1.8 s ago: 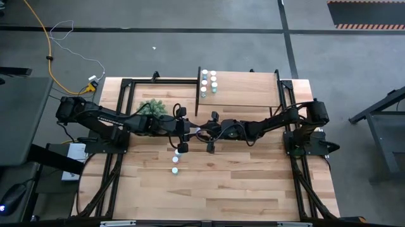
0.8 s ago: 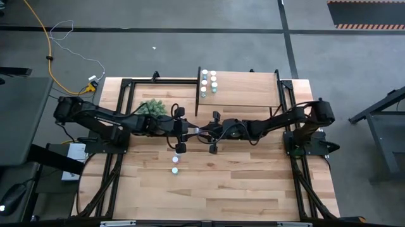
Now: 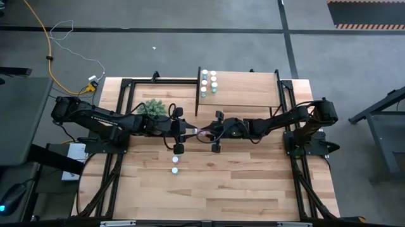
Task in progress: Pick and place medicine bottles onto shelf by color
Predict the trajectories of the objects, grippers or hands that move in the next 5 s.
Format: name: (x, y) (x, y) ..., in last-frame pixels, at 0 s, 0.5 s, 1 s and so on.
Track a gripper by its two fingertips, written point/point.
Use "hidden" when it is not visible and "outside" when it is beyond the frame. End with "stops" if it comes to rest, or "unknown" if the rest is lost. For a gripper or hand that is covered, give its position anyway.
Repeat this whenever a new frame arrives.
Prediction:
pink medicine bottle with white cap: (192, 131) (192, 132) (193, 132) (194, 132) (195, 133) (195, 133) (198, 133) (210, 130) (215, 119) (213, 107) (213, 99)
robot's left gripper: (197, 128)/(197, 134) (193, 122)/(193, 127) (194, 128)/(195, 133) (198, 130)/(198, 135) (198, 130)/(198, 136) (198, 130)/(198, 136) (198, 129)/(198, 137) (189, 123)/(190, 132) (187, 119)/(188, 129) stops
robot's right gripper: (200, 133)/(201, 130) (200, 138)/(201, 132) (201, 136)/(203, 125) (199, 140)/(200, 128) (199, 138)/(199, 130) (199, 136)/(199, 132) (199, 136)/(199, 132) (208, 133)/(208, 129) (220, 122)/(221, 118) (210, 105)/(212, 102) (209, 100)/(212, 98)

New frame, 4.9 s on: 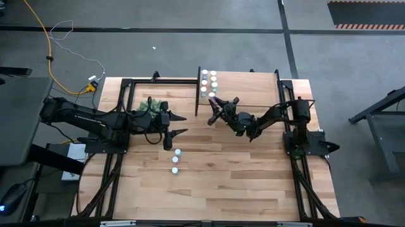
pink medicine bottle with white cap: (213, 99) (213, 99) (213, 99) (213, 100) (216, 104) hidden hidden hidden (203, 110) stops
robot's right gripper: (209, 100)/(212, 98) (210, 100)/(213, 98) (209, 101)/(213, 98) (210, 101)/(213, 98) (210, 101)/(215, 97) (209, 101)/(215, 97) (210, 100)/(216, 96) (208, 106)/(214, 101) (208, 142)/(210, 134) (206, 123)/(209, 120) (200, 116)/(200, 116)

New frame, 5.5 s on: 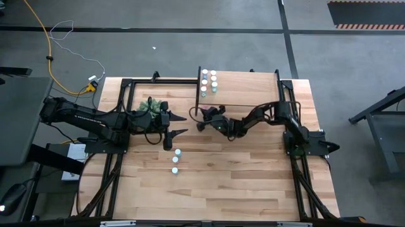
robot's right gripper: (200, 110)/(200, 110) (200, 110)/(200, 110) (198, 120)/(198, 120) (198, 138)/(198, 138) (199, 143)/(199, 143) (206, 144)/(204, 137) (208, 144)/(202, 139) (206, 150)/(200, 146) (208, 152)/(202, 146) (209, 157)/(205, 150) (208, 153)/(203, 147)

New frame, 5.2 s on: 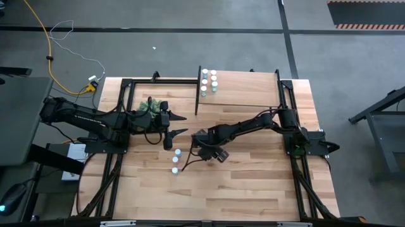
pink medicine bottle with white cap: hidden hidden hidden hidden hidden hidden (213, 105) (214, 95) stops
robot's right gripper: (210, 153)/(204, 147) (210, 153)/(205, 149) (208, 152)/(205, 149) (220, 144)/(218, 140) (230, 146)/(229, 142) (209, 134)/(210, 130) (211, 98)/(214, 94) (209, 95)/(212, 92) stops

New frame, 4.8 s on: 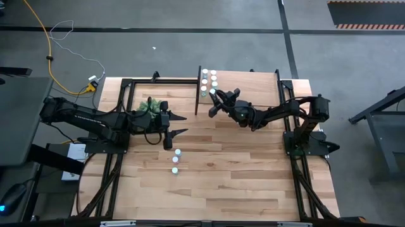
robot's right gripper: (210, 93)/(213, 91) (210, 93)/(214, 90) (209, 95)/(216, 89) (208, 101)/(215, 93) (211, 108)/(214, 99) (210, 108)/(212, 98) (210, 107)/(211, 98) (210, 110)/(211, 101) (211, 107)/(212, 101) stops

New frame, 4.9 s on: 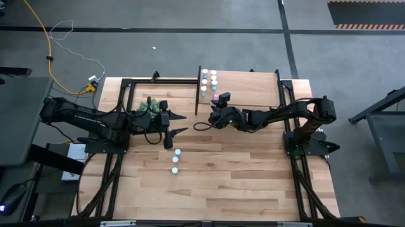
pink medicine bottle with white cap: (215, 99) (216, 105) hidden hidden hidden hidden hidden hidden (215, 129) (219, 140) (211, 131)
robot's left gripper: (187, 118)/(188, 128) (187, 118)/(188, 128) (187, 118)/(188, 128) (187, 118)/(188, 128) (187, 118)/(188, 128) (187, 118)/(188, 128) (187, 118)/(188, 128) (187, 118)/(188, 128) (186, 119)/(188, 128) (186, 119)/(188, 129) (207, 125)/(206, 134)
robot's right gripper: (211, 106)/(212, 101) (210, 107)/(210, 104) (211, 103)/(211, 102) (210, 119)/(211, 115) (210, 124)/(218, 120) (210, 124)/(218, 122) (209, 130)/(217, 128) (210, 131)/(217, 129) (212, 131)/(214, 130) (217, 141)/(219, 139) (210, 135)/(211, 131)

